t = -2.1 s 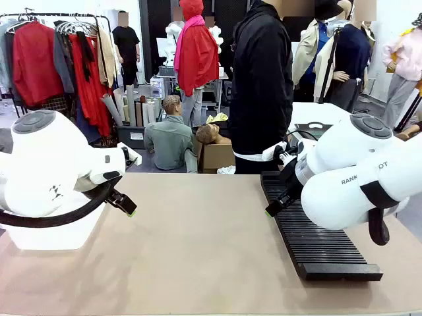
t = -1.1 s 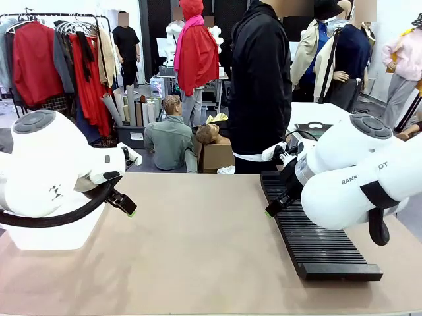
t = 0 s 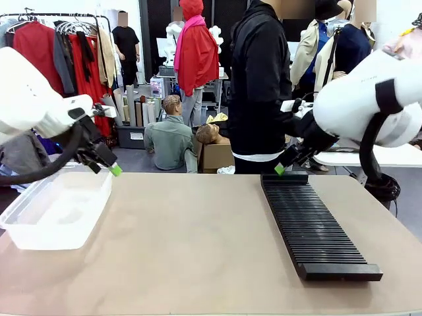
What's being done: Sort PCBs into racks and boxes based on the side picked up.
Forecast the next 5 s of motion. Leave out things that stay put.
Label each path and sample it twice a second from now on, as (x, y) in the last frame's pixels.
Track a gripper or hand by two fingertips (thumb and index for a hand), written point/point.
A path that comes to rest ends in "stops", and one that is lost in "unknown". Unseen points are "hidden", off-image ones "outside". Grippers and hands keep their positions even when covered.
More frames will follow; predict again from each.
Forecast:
black tray: (332, 138) (331, 135) (323, 126) (306, 127) (275, 134) (235, 144) (217, 149) (216, 151) (215, 154) stops
green circuit board: hidden hidden hidden (299, 130) (260, 136) (215, 143) (197, 146) (196, 147) (195, 147) (197, 147) (204, 145)
green circuit board: hidden hidden (319, 122) (302, 122) (281, 131) (249, 142) (234, 148) (234, 150) stops
hand on the left: outside (346, 140)/(349, 147) (331, 130)/(330, 136) (296, 133)/(289, 137) (241, 137)/(236, 141) (191, 137)/(185, 140) (180, 135)/(169, 136) (184, 137)/(175, 140) (188, 139)/(181, 144) (193, 140)/(190, 144) (202, 138)/(201, 140)
hand on the right: outside outside (308, 113)/(314, 112) (308, 115)/(315, 114) (297, 123)/(303, 125) (276, 136)/(280, 141) (265, 143)/(266, 148) (264, 145)/(264, 151) (263, 147)/(262, 155) stops
robot's left gripper: (119, 174)/(99, 171) (92, 154)/(73, 154) (57, 142)/(46, 148) (38, 132)/(30, 141) (38, 129)/(30, 138) (38, 129)/(30, 139) (38, 129)/(30, 139) (38, 127)/(33, 141) (34, 124)/(32, 142) stops
robot's right gripper: (299, 164)/(278, 171) (320, 148)/(303, 148) (346, 143)/(332, 137) (370, 144)/(359, 133) (381, 146)/(371, 134) (381, 146)/(372, 134) (381, 146)/(372, 134) (382, 147)/(376, 133) (379, 145)/(379, 127) stops

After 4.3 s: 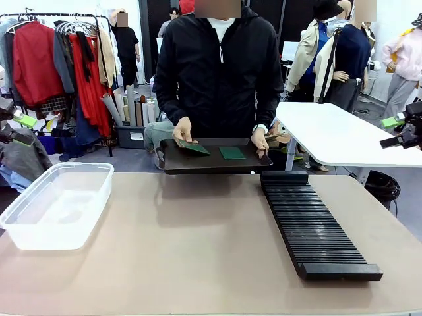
green circuit board: (194, 147) (201, 146) (209, 144) (213, 147) (213, 151) (211, 148) (210, 149) (210, 151) (210, 152) (211, 153) (212, 155)
hand on the left: (190, 141)/(185, 146) (199, 139)/(196, 142) (207, 137)/(207, 137) (212, 140)/(213, 137) (211, 143)/(212, 140) (209, 141)/(210, 138) (209, 141)/(210, 139) (209, 144)/(210, 141) (209, 145)/(210, 142) (210, 145)/(211, 143) (212, 148)/(212, 145)
robot's right gripper: (380, 146)/(380, 126) (380, 146)/(380, 126) (380, 146)/(380, 126) (380, 146)/(380, 126) (380, 146)/(380, 127) (370, 151)/(372, 131) (348, 149)/(353, 126) (332, 152)/(336, 128) (311, 157)/(315, 133) (292, 159)/(295, 136) (274, 163)/(278, 143)

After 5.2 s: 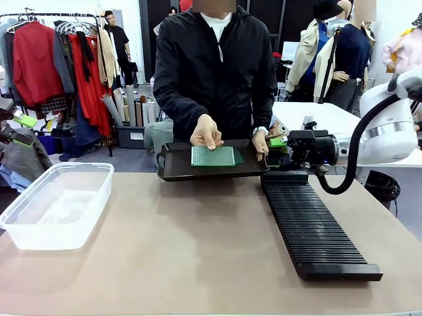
green circuit board: (213, 156) (216, 157) (219, 158) stops
hand on the left: (212, 149)/(212, 145) (215, 150)/(214, 147) (217, 151)/(217, 148) (219, 151)/(218, 149) (219, 151)/(218, 149) (218, 151)/(217, 149) (217, 151)/(217, 149) (217, 151)/(216, 148) (217, 151)/(216, 148) (212, 150)/(211, 150) (189, 149)/(187, 156)
robot's right gripper: (268, 164)/(272, 144) (253, 162)/(256, 143) (237, 164)/(240, 146) (229, 165)/(231, 147) (228, 164)/(229, 148) (226, 162)/(227, 151) (225, 158)/(225, 155) stops

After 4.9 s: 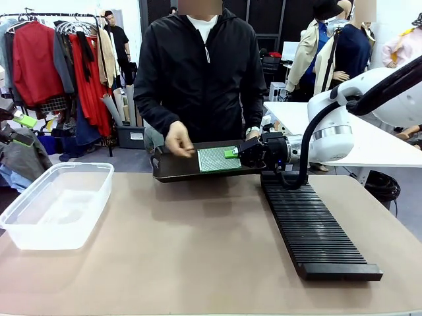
green circuit board: (219, 159) (233, 151) (246, 143) (266, 139) (295, 142) (302, 157) (309, 172) (315, 185) (316, 193) (316, 197) (315, 197)
hand on the left: (192, 149)/(190, 156) (177, 150)/(175, 158) (161, 152)/(160, 159) (153, 151)/(152, 158) (156, 147)/(154, 155) (155, 148)/(153, 156) stops
robot's right gripper: (225, 157)/(225, 156) (225, 157)/(225, 156) (242, 144)/(242, 144) (275, 132)/(275, 132) (301, 139)/(301, 139) (316, 154)/(316, 153) (321, 169)/(321, 169) (322, 182)/(322, 182) (323, 190)/(323, 190) (323, 194)/(323, 194) (323, 194)/(323, 194)

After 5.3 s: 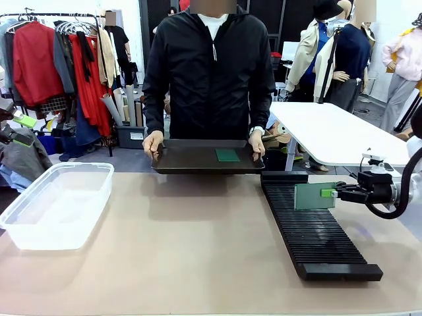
green circuit board: (315, 196) (314, 201) (313, 207) (312, 209) (310, 210) stops
hand on the right: (257, 151)/(256, 159) (258, 151)/(256, 159) (258, 151)/(256, 159) (258, 151)/(256, 159) (257, 151)/(256, 159) (253, 150)/(254, 158) (231, 146)/(246, 155) (215, 145)/(239, 153) (221, 151)/(239, 154) (223, 149)/(235, 151) (223, 145)/(231, 148)
robot's right gripper: (322, 193)/(323, 193) (323, 194)/(323, 194) (321, 204)/(321, 204) (319, 206)/(320, 207) (318, 207)/(318, 207) (316, 209)/(317, 209) (316, 209)/(317, 209) (315, 203)/(321, 211) (318, 190)/(327, 203) stops

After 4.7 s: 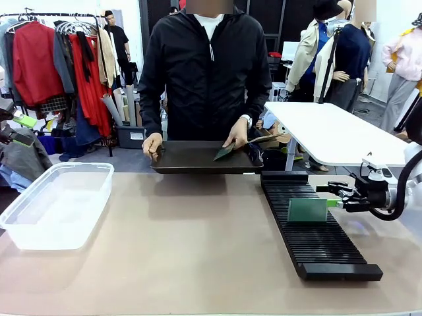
green circuit board: (225, 151) (224, 151) (223, 151) (222, 150) (218, 144) (213, 139) (209, 135) (207, 139) (200, 151) stops
hand on the right: (224, 146)/(231, 149) (223, 145)/(231, 147) (222, 143)/(230, 146) (221, 141)/(229, 144) (216, 136)/(224, 140) (211, 132)/(220, 135) (207, 128)/(216, 132) (203, 129)/(212, 133) (197, 138)/(206, 141) stops
robot's right gripper: (318, 189)/(328, 202) (318, 189)/(328, 202) (318, 189)/(328, 202) (318, 184)/(327, 196) (315, 157)/(323, 162) (315, 141)/(321, 135) (320, 144)/(321, 130) (314, 146)/(315, 131) (317, 148)/(318, 132) stops

